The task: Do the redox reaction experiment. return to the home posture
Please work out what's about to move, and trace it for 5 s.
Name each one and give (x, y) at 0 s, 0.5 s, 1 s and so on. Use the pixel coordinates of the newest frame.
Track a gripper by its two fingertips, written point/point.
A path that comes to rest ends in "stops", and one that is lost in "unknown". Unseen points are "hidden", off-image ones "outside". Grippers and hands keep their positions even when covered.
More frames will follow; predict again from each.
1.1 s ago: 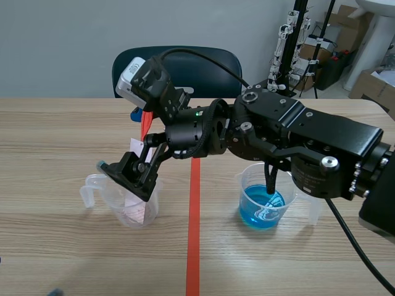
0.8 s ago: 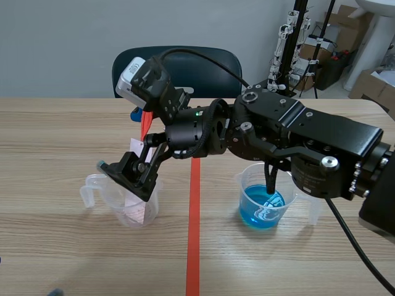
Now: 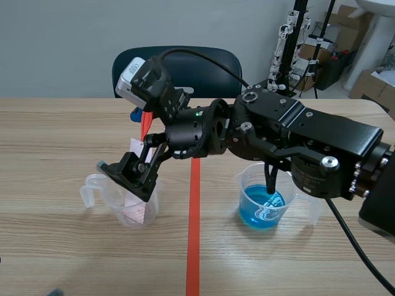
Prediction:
robot's left gripper: outside/(45, 291) outside outside outside outside outside outside stops
robot's right gripper: (104, 161)/(135, 116) (89, 119)/(126, 71) (95, 17)/outside (234, 26)/outside (318, 92)/(379, 50) (316, 146)/(381, 91) (332, 165)/outside (325, 170)/(387, 104) (324, 172)/(385, 105) (324, 176)/(383, 107) (322, 185)/(378, 112)

